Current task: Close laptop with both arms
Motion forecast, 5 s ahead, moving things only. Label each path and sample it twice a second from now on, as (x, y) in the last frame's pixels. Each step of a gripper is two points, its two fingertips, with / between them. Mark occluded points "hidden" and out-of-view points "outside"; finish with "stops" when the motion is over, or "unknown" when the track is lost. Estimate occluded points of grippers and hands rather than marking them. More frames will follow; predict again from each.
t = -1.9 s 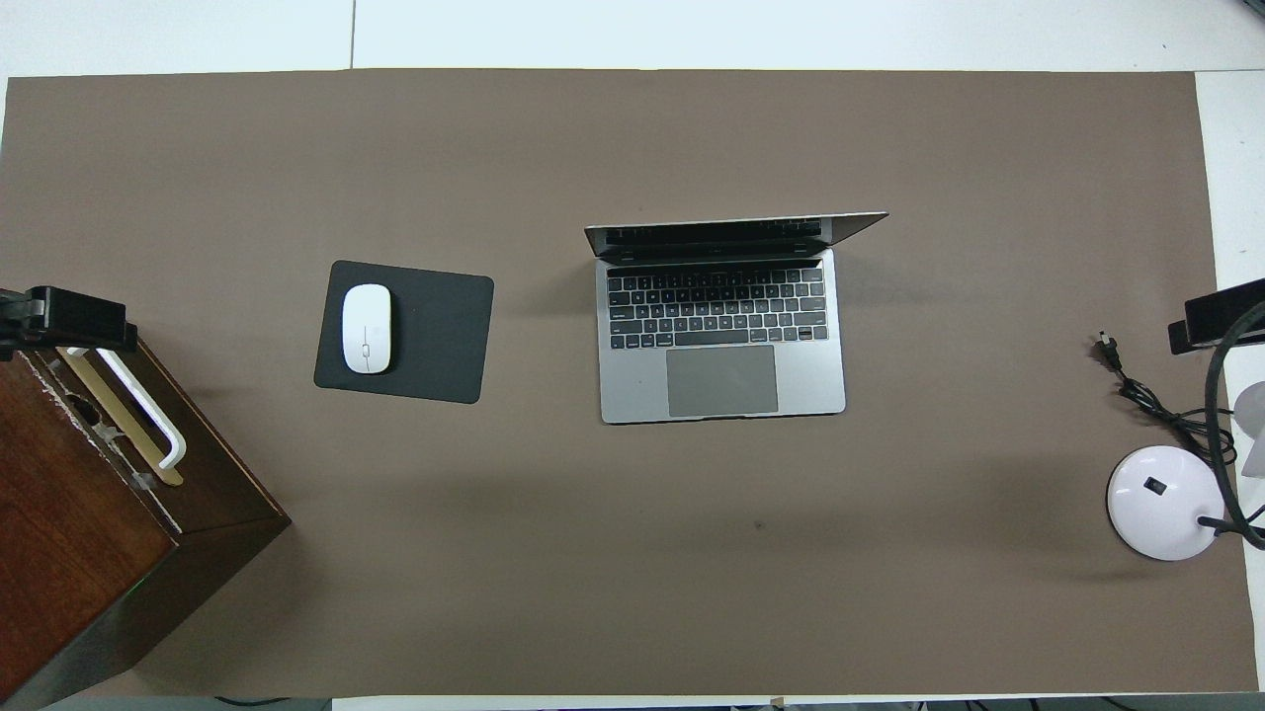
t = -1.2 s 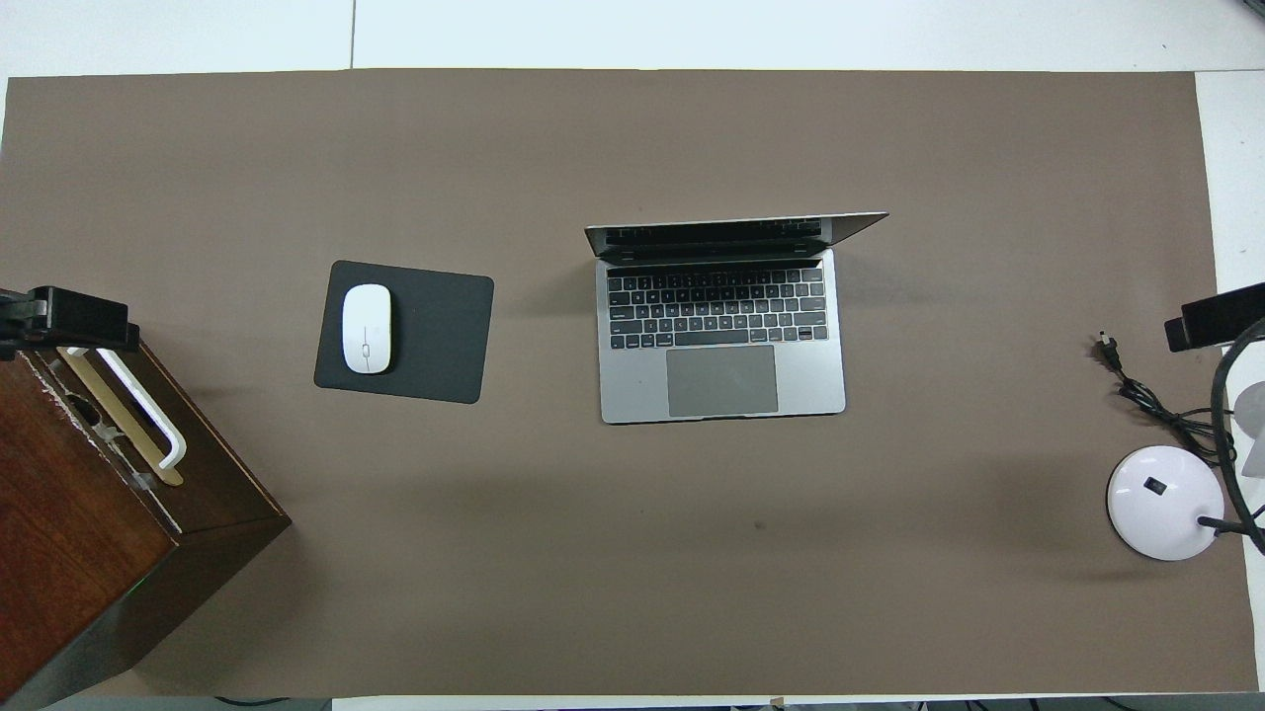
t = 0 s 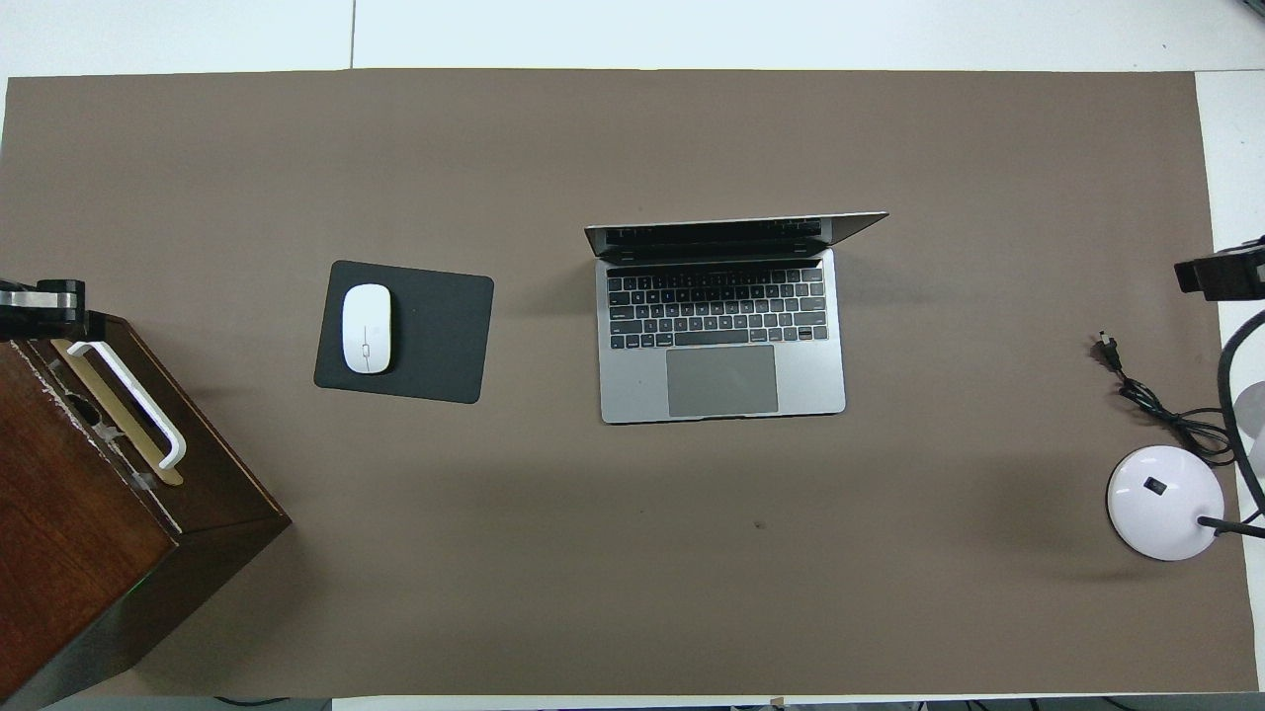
robot's left gripper: (89, 325)/(88, 325) (252, 282)/(251, 282) (388, 349)/(388, 349) (461, 395)/(460, 395) (527, 385)/(526, 384) (570, 375)/(570, 375) (603, 380)/(603, 380) (609, 376)/(608, 375) (608, 378)/(608, 378) (634, 387)/(634, 387) (623, 386)/(622, 386)
robot's right gripper: (1250, 259)/(1187, 277) (1110, 241)/(1109, 241) (1006, 206)/(1005, 206) (885, 169)/(884, 169) (831, 152)/(830, 152) (786, 166)/(785, 166) (768, 169)/(767, 169) (740, 187)/(739, 187) (741, 190)/(740, 190) (741, 191)/(740, 191) (730, 200)/(729, 200)

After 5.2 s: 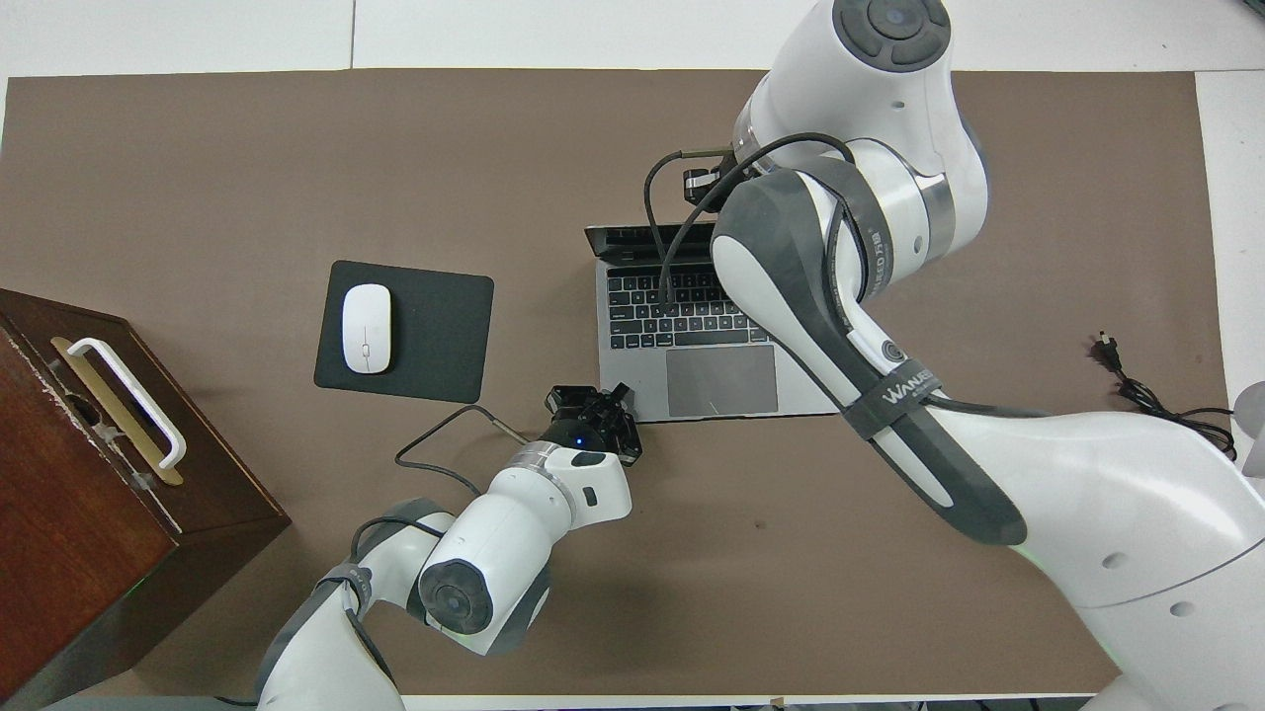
robot's right gripper: (727, 210)/(727, 210) (727, 238)/(727, 238) (724, 257)/(723, 257) (723, 265)/(722, 265) (724, 278)/(723, 278) (720, 288)/(719, 288) (716, 296)/(715, 296) (715, 297)/(714, 297) (715, 296)/(715, 296) (730, 287)/(729, 287) (759, 285)/(758, 285)

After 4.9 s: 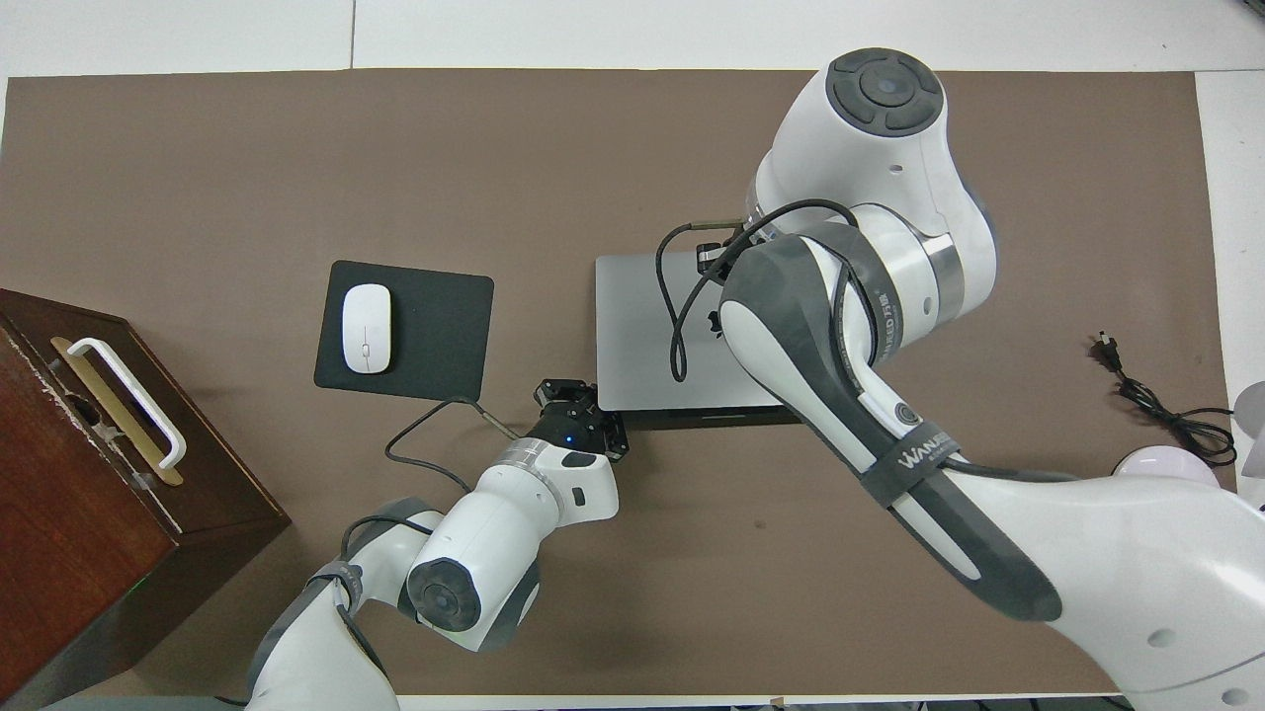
robot's left gripper: (610, 380)/(609, 380) (607, 380)/(606, 380) (595, 396)/(595, 396) (591, 421)/(590, 420) (528, 450)/(527, 450) (480, 469)/(479, 469) (378, 491)/(377, 490) (204, 508)/(203, 508) (85, 533)/(84, 533) outside outside
robot's right gripper: (755, 285)/(754, 285) (822, 287)/(804, 287) (901, 296)/(811, 297) (922, 310)/(823, 312) (967, 322)/(860, 323) (1041, 325)/(927, 324) (1116, 334)/(998, 323) (1154, 320)/(1036, 307) (1162, 305)/(1048, 296) (1204, 277)/(1086, 270) (1214, 289)/(1101, 279)

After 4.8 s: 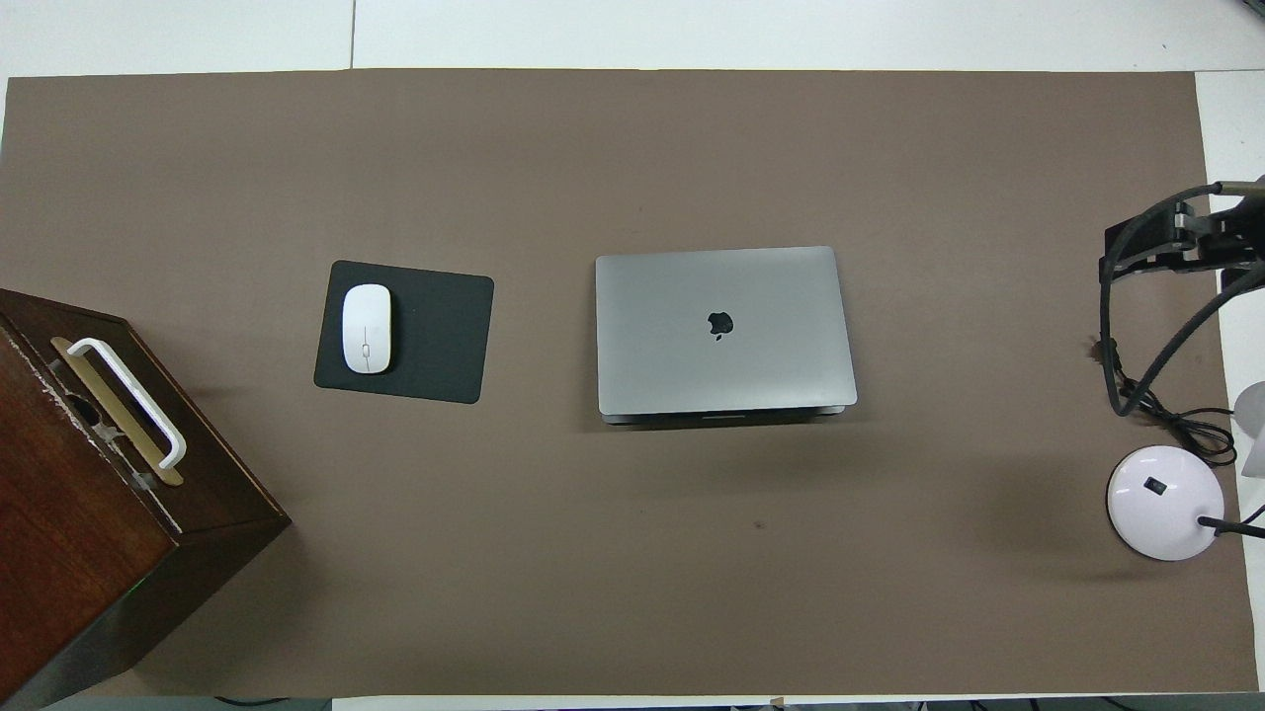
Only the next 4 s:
robot's left gripper: outside outside outside (46, 368)/outside (82, 345)/outside stops

